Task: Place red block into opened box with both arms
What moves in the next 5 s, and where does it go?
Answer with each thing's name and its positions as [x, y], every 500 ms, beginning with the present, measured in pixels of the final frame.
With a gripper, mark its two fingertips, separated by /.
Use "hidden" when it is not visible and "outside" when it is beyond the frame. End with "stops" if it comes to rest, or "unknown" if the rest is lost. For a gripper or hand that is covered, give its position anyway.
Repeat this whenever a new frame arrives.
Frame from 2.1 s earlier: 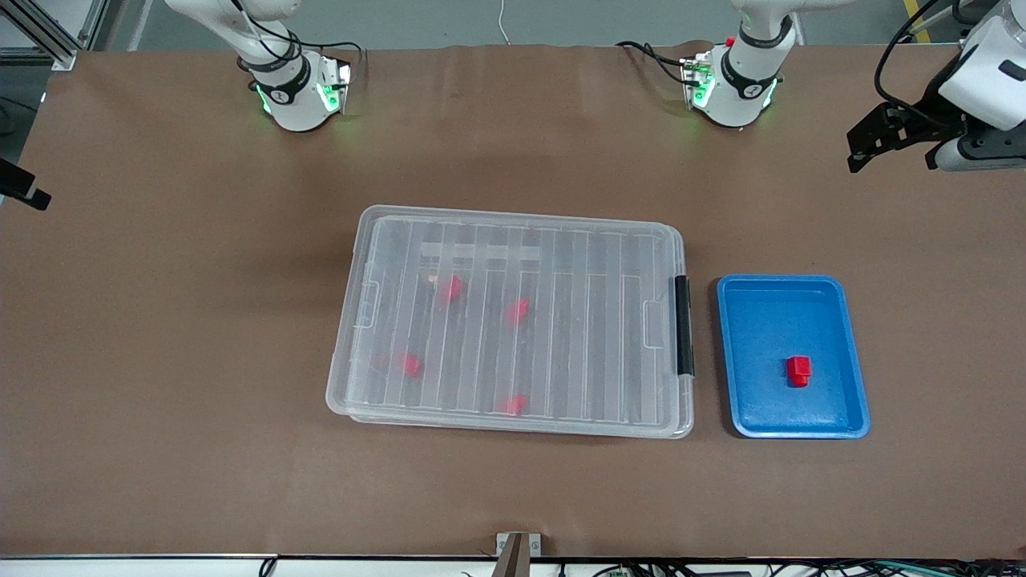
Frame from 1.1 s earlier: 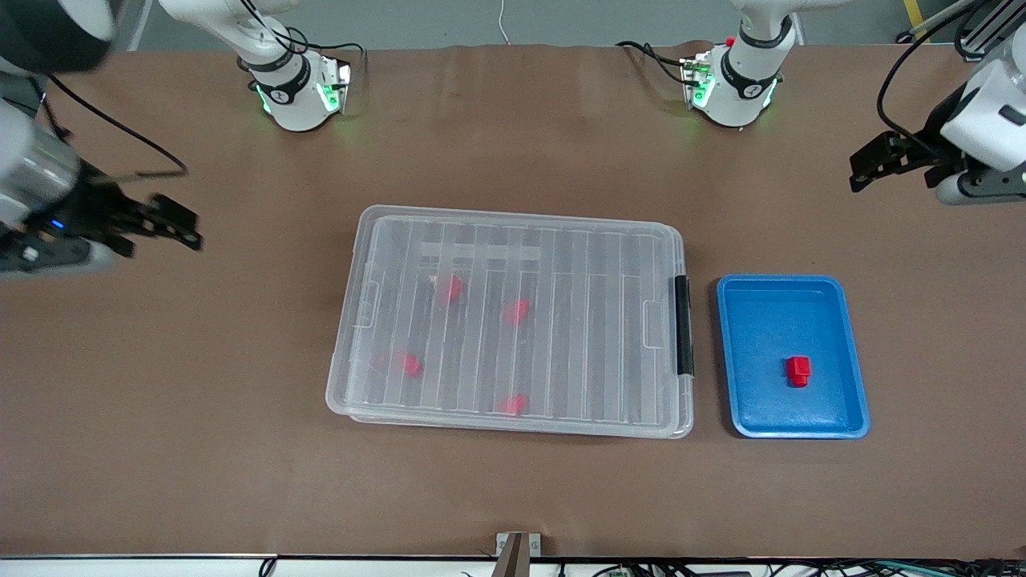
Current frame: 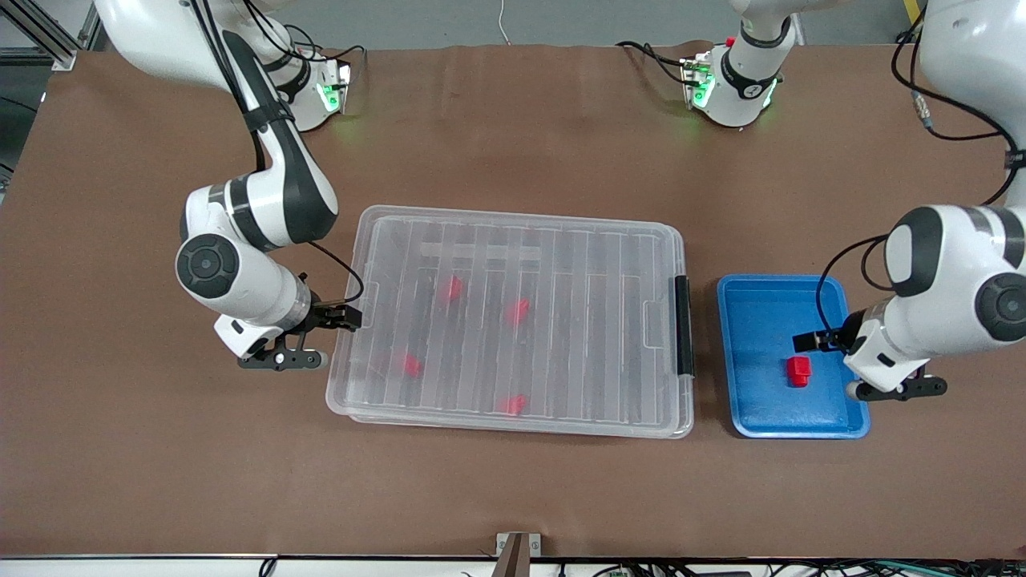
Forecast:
clear plastic box lid: [513, 319] [496, 319] [427, 317] [398, 316] stops
small red block: [798, 370] [798, 370] [798, 370] [796, 373] [794, 373] [734, 329] hidden hidden hidden hidden hidden
robot's left gripper: [798, 346]/[848, 342] [793, 370]/[838, 365] [783, 371]/[824, 368] [784, 370]/[800, 369] [793, 373]/[811, 373] [705, 315]/[725, 314] [609, 308]/[627, 306] [594, 326]/[609, 326] [585, 330]/[613, 329] [582, 322]/[628, 322] [620, 319]/[673, 315]
robot's right gripper: [303, 326]/[351, 326] [291, 327]/[339, 328] [221, 323]/[270, 326] [192, 324]/[242, 325] [166, 328]/[219, 331] [32, 248]/[95, 261] outside/[54, 200] outside/[51, 200] outside/[51, 200] outside/[63, 202] [31, 212]/[82, 211]

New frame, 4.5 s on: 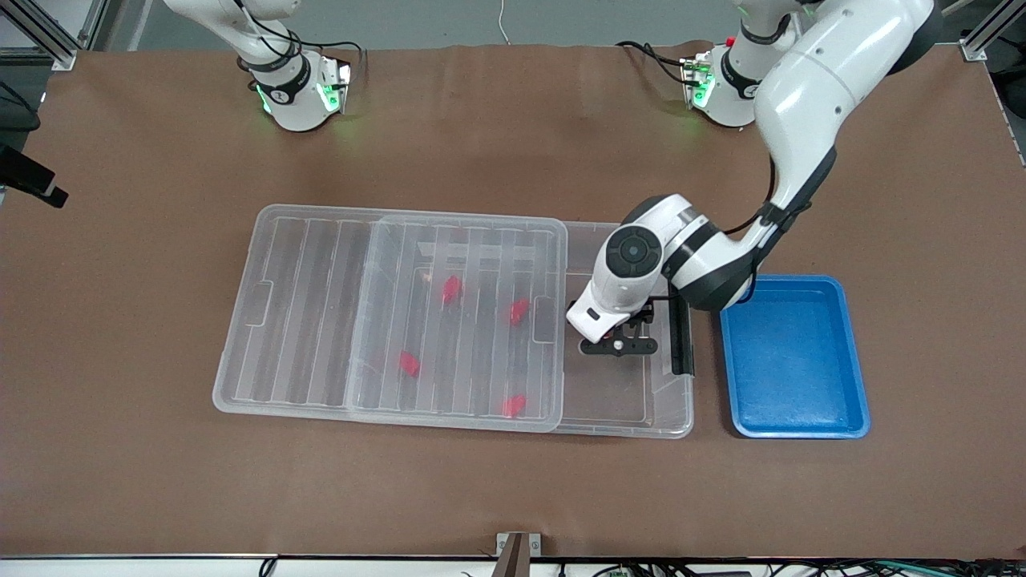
clear plastic box lid: [398, 316] [398, 316] [398, 316] [398, 316] [422, 317] [464, 318] [484, 319] stops
robot's left gripper: [582, 323]/[627, 323] [617, 318]/[670, 315] [722, 294]/[787, 282] [817, 248]/[889, 238] [879, 199]/[950, 193] [868, 169]/[938, 166] [855, 164]/[926, 166] stops
robot's right gripper: outside/[62, 201] [27, 210]/[80, 209] [145, 304]/[148, 303] [212, 318]/[213, 318] [253, 317]/[254, 316] [303, 320]/[303, 320] [319, 318]/[320, 318] [325, 319]/[326, 319] [259, 327]/[279, 320] [87, 277]/[147, 281] outside/[43, 197]

